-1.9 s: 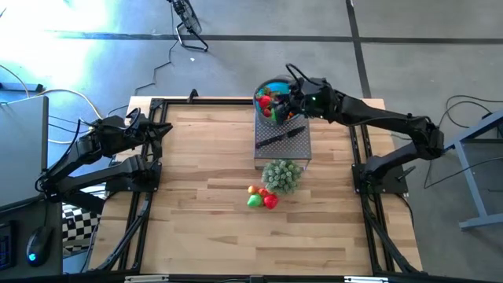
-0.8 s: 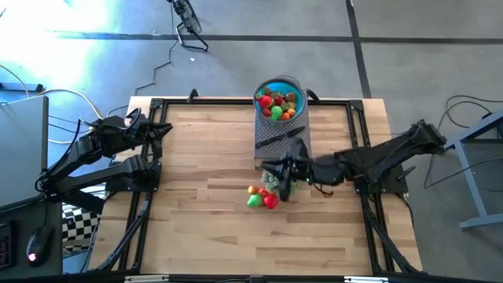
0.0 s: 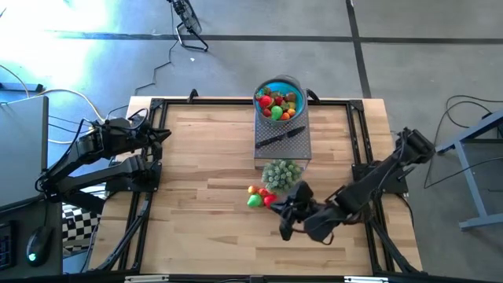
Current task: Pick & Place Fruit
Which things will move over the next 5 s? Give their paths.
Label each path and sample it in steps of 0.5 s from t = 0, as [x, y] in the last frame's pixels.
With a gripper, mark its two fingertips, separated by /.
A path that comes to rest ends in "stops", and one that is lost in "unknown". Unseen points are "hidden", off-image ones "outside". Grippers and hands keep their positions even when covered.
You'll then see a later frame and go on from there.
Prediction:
robot's left gripper: [170, 131]/[171, 132] [174, 134]/[175, 136] [177, 136]/[178, 138] [183, 137]/[184, 139] stops
robot's right gripper: [270, 205]/[270, 205] [268, 222]/[268, 222] [273, 225]/[273, 225] [277, 230]/[277, 230] [273, 215]/[273, 215] [272, 219]/[272, 219] [270, 219]/[270, 219] [264, 224]/[267, 221] [263, 221]/[274, 212] [260, 216]/[275, 207] [258, 216]/[273, 209]

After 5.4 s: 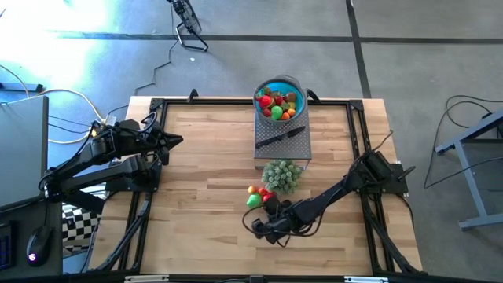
large red apple: [269, 200] [269, 201] [269, 201] [270, 201] hidden [278, 198] [278, 198] [277, 198] [277, 198] hidden [289, 195]
robot's right gripper: [253, 223]/[267, 214] [248, 211]/[262, 205] [253, 207]/[269, 200] [254, 207]/[269, 199] [253, 212]/[267, 204] [270, 212]/[286, 207] [271, 206]/[287, 203] [269, 209]/[285, 202] [262, 220]/[278, 213] [251, 206]/[266, 201] [257, 204]/[273, 200]

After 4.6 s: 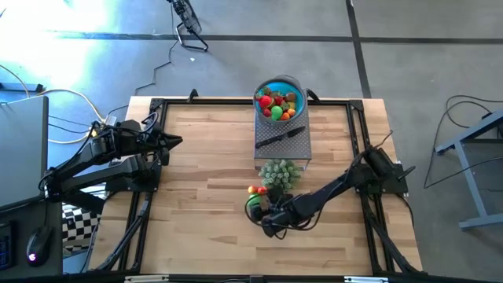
robot's right gripper: [251, 205]/[266, 201] [260, 206]/[277, 202] [277, 216]/[295, 214] [272, 211]/[288, 210] [264, 204]/[280, 202] [269, 203]/[286, 201] [278, 208]/[295, 207] [290, 212]/[307, 205] [298, 214]/[314, 204] [305, 213]/[320, 201] [307, 192]/[323, 182]

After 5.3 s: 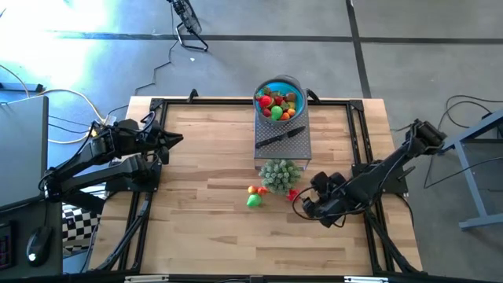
robot's right gripper: [302, 198]/[316, 186] [307, 204]/[314, 187] [303, 204]/[307, 186] [295, 206]/[298, 188] [294, 206]/[297, 188] [294, 212]/[296, 193] [290, 213]/[292, 195] [294, 216]/[297, 200] [295, 211]/[299, 193] [292, 203]/[298, 186] [289, 206]/[295, 189]

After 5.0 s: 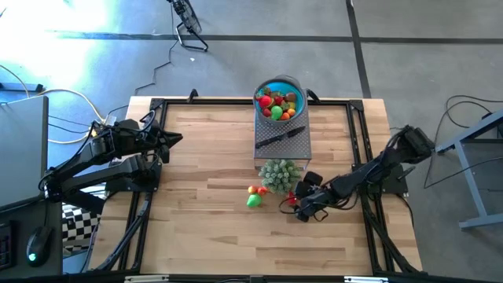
large red apple: [293, 198] [292, 198] [291, 199] [293, 208] [294, 210] [288, 179] [288, 134] [290, 109] [290, 106] [289, 109] [289, 110]
robot's right gripper: [289, 206]/[295, 189] [288, 206]/[294, 190] [289, 205]/[293, 194] [292, 214]/[295, 203] [295, 221]/[296, 210] [288, 189]/[288, 180] [285, 138]/[290, 128] [286, 108]/[294, 101] [283, 107]/[293, 100] [281, 106]/[292, 98] [287, 120]/[289, 113]

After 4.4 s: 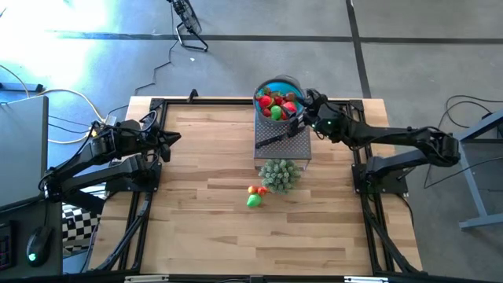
robot's left gripper: [180, 134]/[181, 136] [180, 134]/[181, 136] [181, 134]/[182, 135] [184, 130]/[184, 131] [189, 133]/[190, 134] [206, 133]/[206, 135] [218, 151]/[219, 153] [235, 168]/[236, 169] [247, 173]/[248, 175] [268, 176]/[269, 178] [277, 178]/[278, 180]
robot's right gripper: [281, 107]/[294, 98] [285, 117]/[289, 109] [289, 136]/[289, 133] [292, 151]/[292, 151] [292, 161]/[292, 161] [305, 156]/[305, 156] [315, 149]/[315, 149] [315, 147]/[315, 147] [315, 147]/[315, 147] [314, 153]/[314, 153] [315, 158]/[315, 158]

